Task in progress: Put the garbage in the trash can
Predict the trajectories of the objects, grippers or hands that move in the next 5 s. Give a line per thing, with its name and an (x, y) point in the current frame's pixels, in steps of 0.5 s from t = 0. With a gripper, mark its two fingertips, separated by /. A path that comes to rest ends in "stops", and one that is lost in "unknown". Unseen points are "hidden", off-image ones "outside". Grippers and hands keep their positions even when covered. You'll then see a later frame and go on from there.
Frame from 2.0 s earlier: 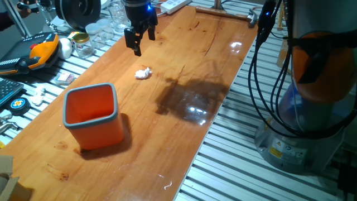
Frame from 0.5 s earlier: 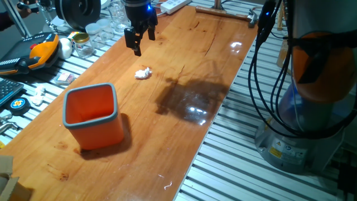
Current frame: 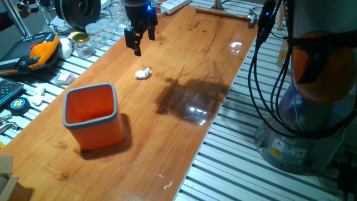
gripper: (138, 53)/(151, 39) (138, 53)/(151, 39) (140, 52)/(149, 41) (143, 51)/(147, 46) (145, 48)/(145, 48) (146, 49)/(146, 49) (145, 51)/(145, 51) (147, 50)/(147, 50) (149, 54)/(149, 54) stops

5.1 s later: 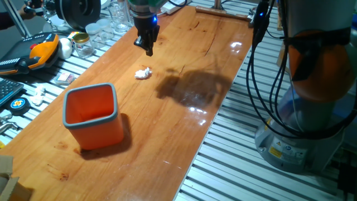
gripper: (149, 54)/(149, 54) (149, 54)/(149, 54) (149, 54)/(149, 54) (146, 54)/(146, 54) (144, 59)/(144, 59) (143, 62)/(143, 62) (143, 62)/(143, 62) (143, 62)/(143, 62) (142, 62)/(143, 61) (140, 65)/(145, 59) (138, 69)/(147, 59)

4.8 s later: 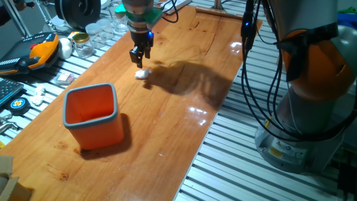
crumpled white tissue: (143, 74) (143, 74) (143, 74) (143, 74) (143, 74) (143, 74) (143, 73) (142, 72) (139, 69) (136, 68) (132, 67)
gripper: (139, 67)/(146, 58) (138, 72)/(147, 61) (139, 74)/(147, 64) (140, 75)/(147, 66) (141, 75)/(148, 66) (142, 74)/(147, 69) (144, 72)/(145, 71) (144, 71)/(144, 70) (142, 68)/(142, 67) (139, 65)/(139, 65) (135, 65)/(135, 65)

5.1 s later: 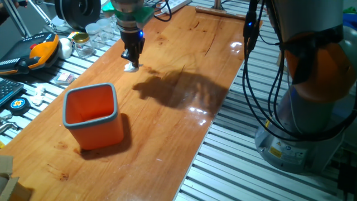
crumpled white tissue: (132, 67) (131, 67) (131, 68) (128, 67) (121, 65) (111, 64) (107, 66) (107, 67) (105, 67) (100, 70) (93, 79)
gripper: (135, 65)/(135, 65) (133, 65)/(134, 65) (134, 65)/(134, 65) (133, 65)/(133, 65) (125, 62)/(125, 62) (115, 61)/(115, 60) (111, 63)/(111, 63) (110, 64)/(111, 63) (110, 64)/(111, 63) (101, 64)/(101, 63) (94, 75)/(95, 75)

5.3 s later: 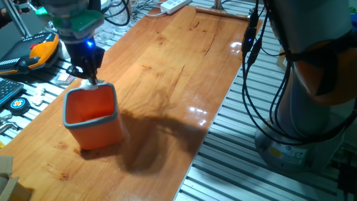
gripper: (93, 80)/(94, 80) (92, 87)/(95, 85) (89, 89)/(100, 81) (97, 78)/(105, 72) (112, 67)/(113, 66) (122, 56)/(122, 56) stops

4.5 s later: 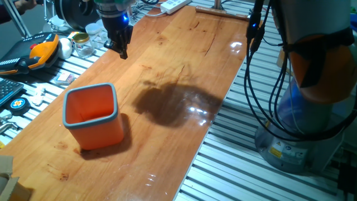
gripper: (124, 56)/(124, 56) (123, 57)/(123, 57) (123, 57)/(123, 57) (124, 57)/(124, 57) (123, 58)/(123, 58) (124, 57)/(124, 57) (124, 57)/(124, 57) (125, 57)/(125, 57) (127, 55)/(127, 55) (129, 54)/(129, 54) (133, 54)/(133, 54)

